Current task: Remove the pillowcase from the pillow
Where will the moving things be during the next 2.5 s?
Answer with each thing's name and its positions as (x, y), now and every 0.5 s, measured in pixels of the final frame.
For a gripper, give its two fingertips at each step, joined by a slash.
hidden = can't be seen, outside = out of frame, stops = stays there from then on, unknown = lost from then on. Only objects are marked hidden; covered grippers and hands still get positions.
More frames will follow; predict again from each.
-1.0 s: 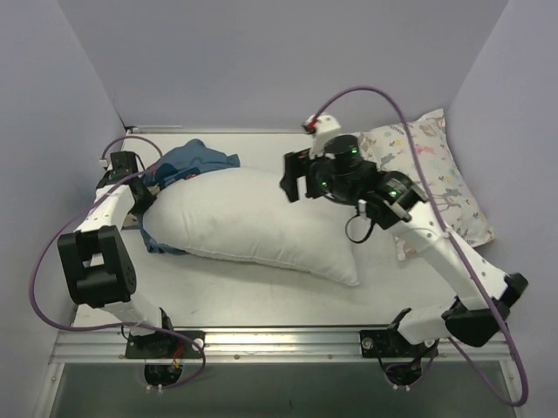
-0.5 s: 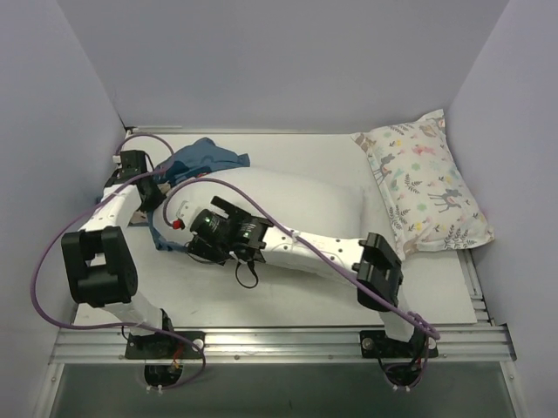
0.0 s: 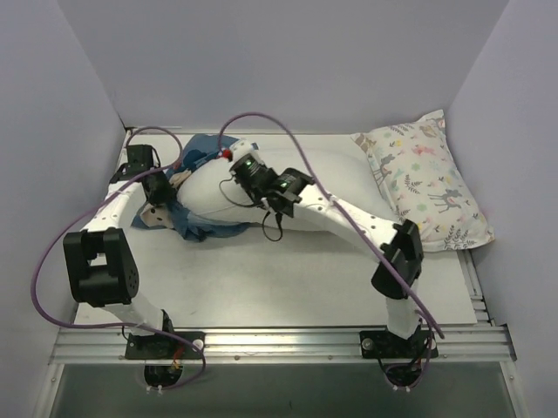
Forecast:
white pillow: (287, 191) (315, 199) (298, 175) (289, 186) (289, 218) (289, 218)
blue pillowcase: (191, 191) (192, 222) (198, 225) (203, 222) (194, 226) (194, 226)
robot's left gripper: (171, 198)/(171, 198) (159, 201)/(159, 201) (152, 201)/(152, 201) (160, 205)/(165, 202) (160, 185)/(181, 175) (187, 182)/(211, 181)
robot's right gripper: (262, 189)/(262, 189) (311, 165)/(311, 165) (313, 135)/(314, 135) (281, 144)/(282, 144) (227, 174)/(254, 172) (299, 184)/(332, 182)

